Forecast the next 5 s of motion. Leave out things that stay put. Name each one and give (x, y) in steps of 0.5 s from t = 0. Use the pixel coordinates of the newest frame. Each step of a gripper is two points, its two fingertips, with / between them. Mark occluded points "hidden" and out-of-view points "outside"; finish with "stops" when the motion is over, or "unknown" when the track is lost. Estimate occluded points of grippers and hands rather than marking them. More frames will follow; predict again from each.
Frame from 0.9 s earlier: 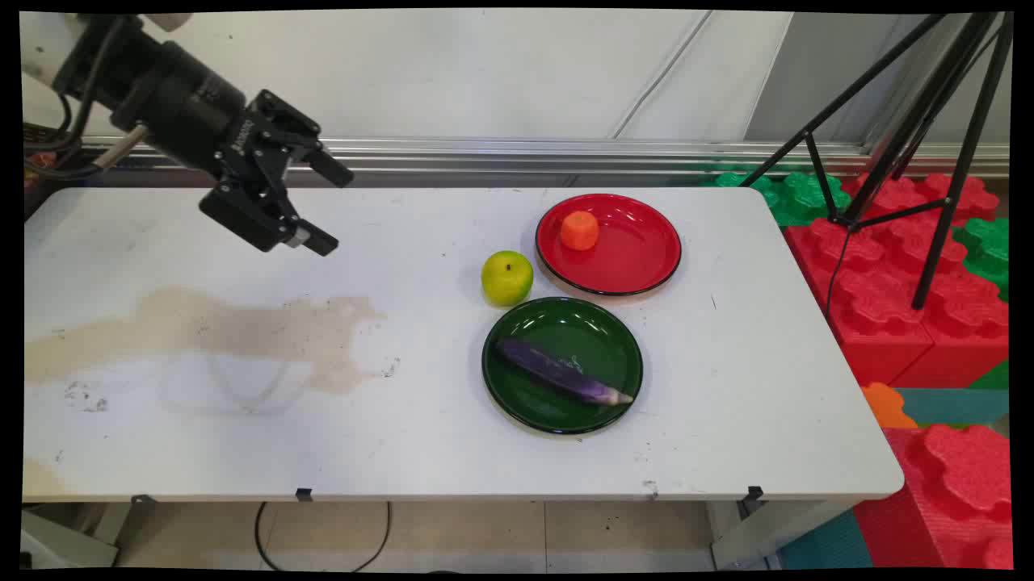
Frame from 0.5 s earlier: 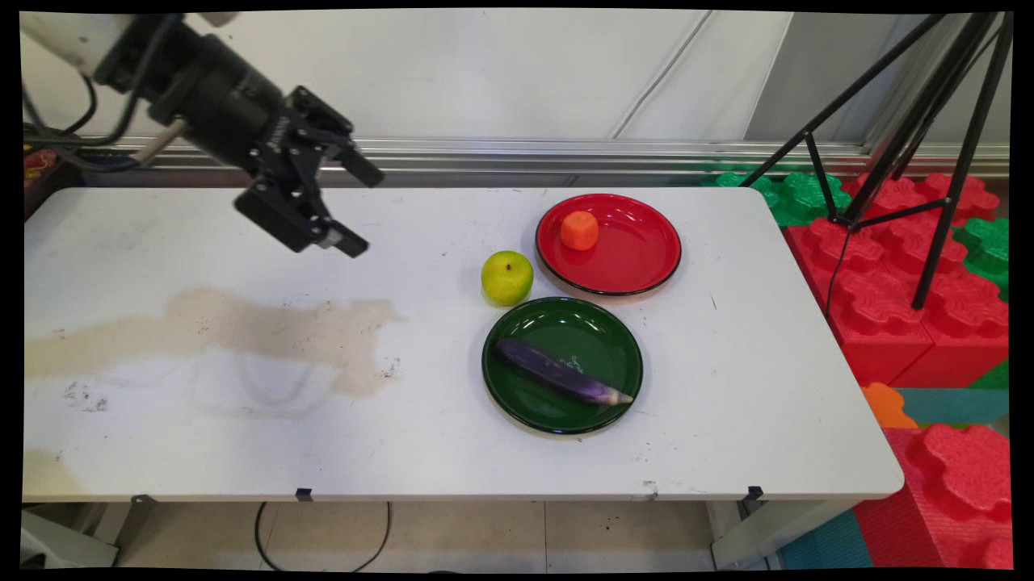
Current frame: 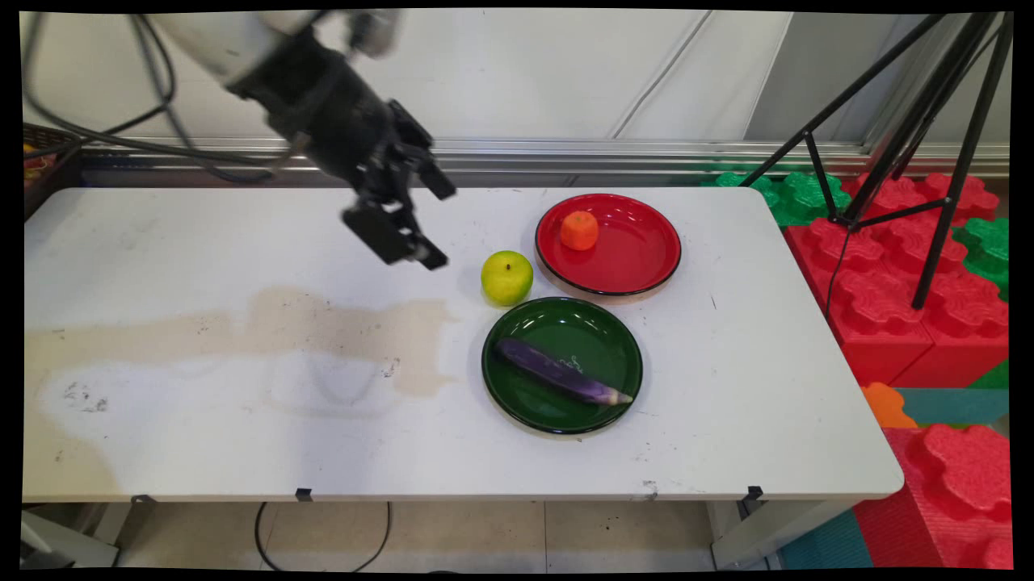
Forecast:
purple eggplant: (559, 373) (559, 373) (559, 373) (559, 373) (559, 373) (559, 373) (556, 371) (542, 354) (516, 305) (491, 240) (467, 189)
black two-finger gripper: (441, 265)/(449, 194) (479, 300)/(488, 240) (514, 335)/(524, 285) (524, 364)/(537, 316) (536, 384)/(549, 337) (545, 388)/(557, 351) (547, 384)/(556, 357) (532, 368)/(540, 343) (505, 321)/(512, 295) (489, 258)/(489, 230) (477, 207)/(470, 179)

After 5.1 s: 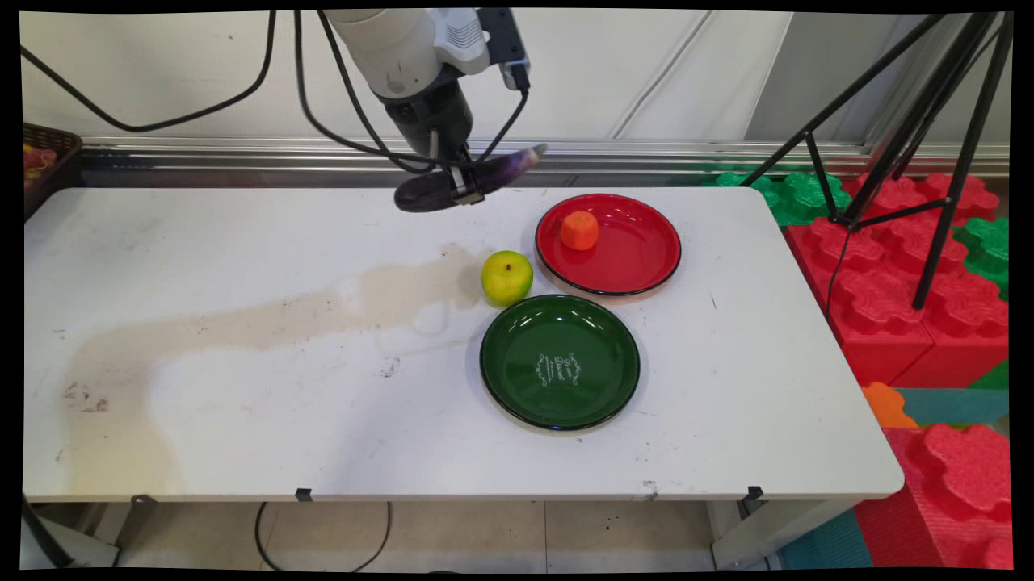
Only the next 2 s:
purple eggplant: (464, 182) (442, 193) (439, 212) (448, 230) (456, 242)
black two-finger gripper: (475, 200)/(467, 173) (459, 208)/(447, 182) (456, 223)/(445, 203) (463, 240)/(450, 220) (469, 252)/(456, 232)

